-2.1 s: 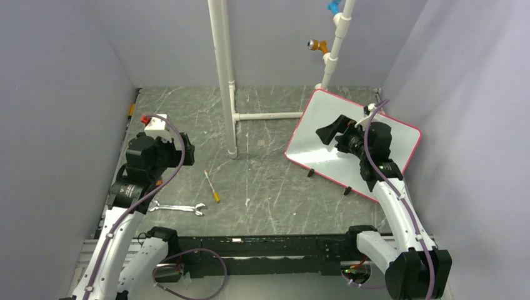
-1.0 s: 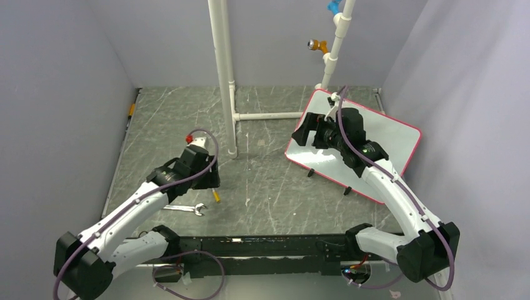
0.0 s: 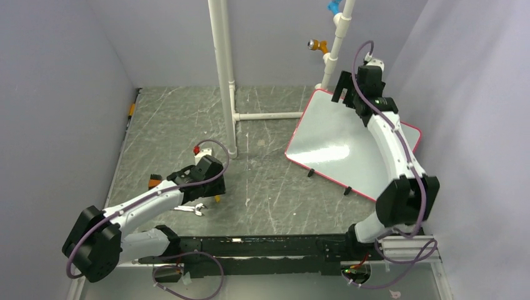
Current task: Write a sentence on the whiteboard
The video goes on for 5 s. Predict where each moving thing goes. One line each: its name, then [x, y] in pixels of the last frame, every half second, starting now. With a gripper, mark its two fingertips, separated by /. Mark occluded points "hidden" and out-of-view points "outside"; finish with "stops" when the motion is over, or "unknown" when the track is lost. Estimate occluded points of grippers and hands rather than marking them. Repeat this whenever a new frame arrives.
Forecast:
red-framed whiteboard: [352, 144] [351, 145] [346, 151] [334, 167] [331, 177] [331, 177] [331, 177] [332, 176] [332, 174] [324, 171] [317, 171]
robot's left gripper: [208, 190]/[223, 188] [209, 188]/[225, 188] [211, 189]/[227, 191] [216, 184]/[231, 187] [245, 171]/[258, 180] [268, 164]/[277, 173] [273, 169]/[279, 176] [276, 169]/[279, 173] [276, 171]/[278, 173] [261, 173]/[262, 175] [256, 174]/[258, 175]
robot's right gripper: [338, 96]/[362, 103] [359, 97]/[374, 104] [353, 107]/[366, 113] [323, 122]/[335, 126] [312, 124]/[334, 128] [365, 127]/[389, 141] [406, 157]/[416, 176] [401, 174]/[403, 187] [386, 172]/[388, 183] [374, 162]/[378, 175] [388, 158]/[392, 170]

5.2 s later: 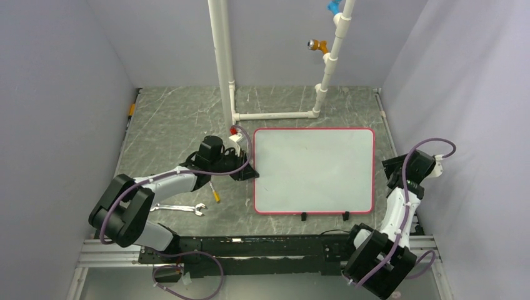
red-framed whiteboard: [314, 171] [306, 168] [291, 164] [264, 164] [270, 157] [281, 152] stops
robot's left gripper: [257, 173]/[258, 175] [255, 175]/[256, 176] [238, 177]/[241, 178] [215, 191]/[218, 192] [217, 189]/[220, 190] [238, 179]/[240, 180] [236, 182]/[239, 183] [235, 183]/[238, 184] [228, 179]/[235, 183] [211, 175]/[229, 179] [197, 196]/[212, 194]
robot's right gripper: [387, 162]/[391, 173] [370, 162]/[374, 171] [348, 150]/[353, 158] [313, 137]/[317, 144] [298, 136]/[309, 145] [303, 158]/[320, 165] [306, 152]/[323, 159] [306, 152]/[324, 159] [307, 153]/[325, 160] [308, 151]/[327, 158] [310, 144]/[330, 151]

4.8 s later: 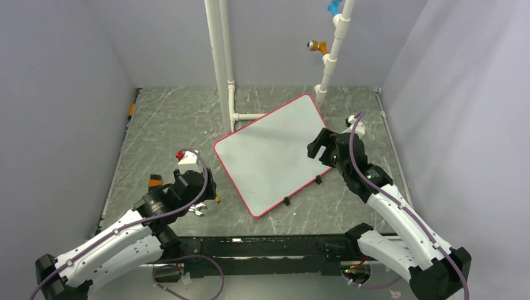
white marker pen: [210, 184] [210, 184] hidden hidden [202, 178] [194, 161] [235, 159] [270, 169] [285, 177] stops
yellow marker cap: [216, 196] [216, 196] hidden hidden hidden [194, 179] [225, 175] [254, 181] [265, 186] stops
robot's left gripper: [198, 185]/[215, 184] [201, 199]/[214, 197] [209, 199]/[217, 198] [213, 197]/[213, 197] [203, 198]/[203, 198] [193, 181]/[193, 181] [226, 178]/[226, 178] [252, 183]/[252, 183] [265, 188]/[265, 188] stops
robot's right gripper: [309, 146]/[329, 153] [310, 145]/[330, 151] [310, 146]/[331, 152] [309, 146]/[330, 151] [297, 149]/[317, 151] [287, 150]/[305, 149] [278, 162]/[288, 155] [278, 174]/[281, 162] [275, 177]/[275, 166] [270, 181]/[269, 175] [271, 185]/[271, 174]

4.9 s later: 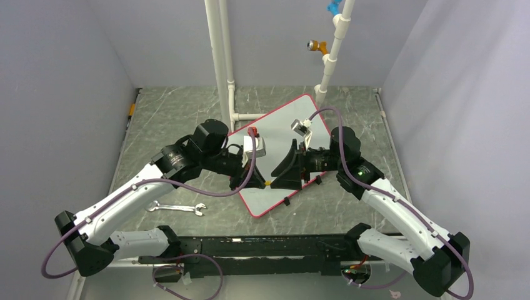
white marker pen: [288, 176] [287, 175] [285, 175] [283, 175] [283, 175] [283, 176] [282, 176] [286, 173] [289, 170] [296, 165] [300, 163]
yellow marker cap: [267, 183] [265, 183] [263, 183] [261, 183] [260, 183] [260, 182] [259, 182] [256, 183] [252, 184] hidden hidden
robot's left gripper: [265, 185]/[265, 185] [263, 187]/[263, 187] [260, 187]/[260, 187] [260, 185]/[260, 185] [258, 186]/[258, 186] [257, 177]/[259, 187] [257, 179]/[258, 190] [261, 185]/[261, 186] [252, 188]/[252, 188] [221, 182]/[221, 182] [193, 194]/[193, 194]
robot's right gripper: [270, 185]/[271, 175] [271, 183]/[272, 176] [271, 183]/[273, 174] [271, 182]/[272, 176] [270, 180]/[271, 178] [270, 178]/[270, 177] [272, 178]/[272, 177] [273, 176]/[274, 175] [287, 169]/[287, 169] [292, 163]/[293, 162] [296, 160]/[297, 159]

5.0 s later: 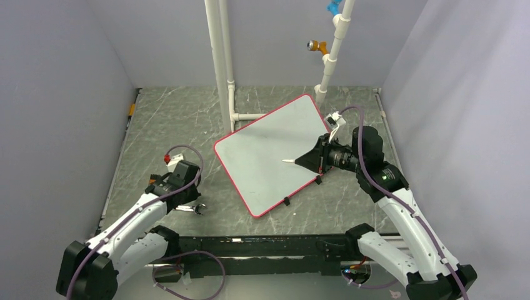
white marker pen: [301, 162] [302, 162] [303, 162] [304, 162] [305, 162] [303, 163] [301, 162] [301, 162] [301, 162] [300, 162] [286, 167]
robot's left gripper: [193, 195]/[193, 194] [193, 193]/[197, 191] [182, 193]/[204, 184] [179, 152]/[205, 152] [206, 149]/[225, 158] [220, 149]/[232, 155] [220, 154]/[233, 161] [221, 151]/[231, 158] [226, 155]/[232, 158] [231, 157]/[235, 159] [236, 158]/[236, 158]
robot's right gripper: [297, 160]/[298, 159] [299, 161]/[300, 160] [299, 160]/[300, 160] [300, 160]/[301, 160] [300, 160]/[301, 160] [299, 161]/[300, 160] [297, 159]/[298, 159] [297, 159]/[298, 159] [296, 160]/[297, 159] [296, 160]/[297, 159] [287, 164]/[288, 163]

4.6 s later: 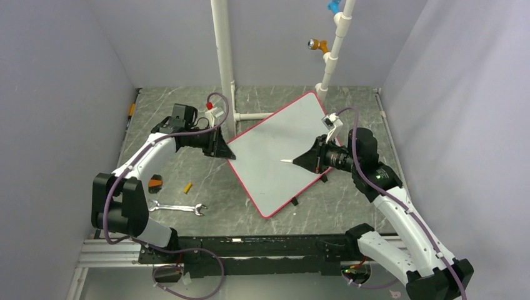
white marker pen: [299, 162] [281, 168] [265, 172] [262, 164] [262, 167] [265, 174] [263, 171] [262, 170] [263, 165] [258, 158] [259, 160]
robot's right gripper: [295, 160]/[295, 160] [279, 168]/[280, 167] [257, 169]/[258, 168] [253, 160]/[254, 159] [253, 162]/[254, 161] [258, 173]/[260, 172] [255, 168]/[256, 167] [255, 165]/[257, 164] [255, 161]/[256, 160] [249, 153]/[251, 152] [252, 154]/[254, 154]

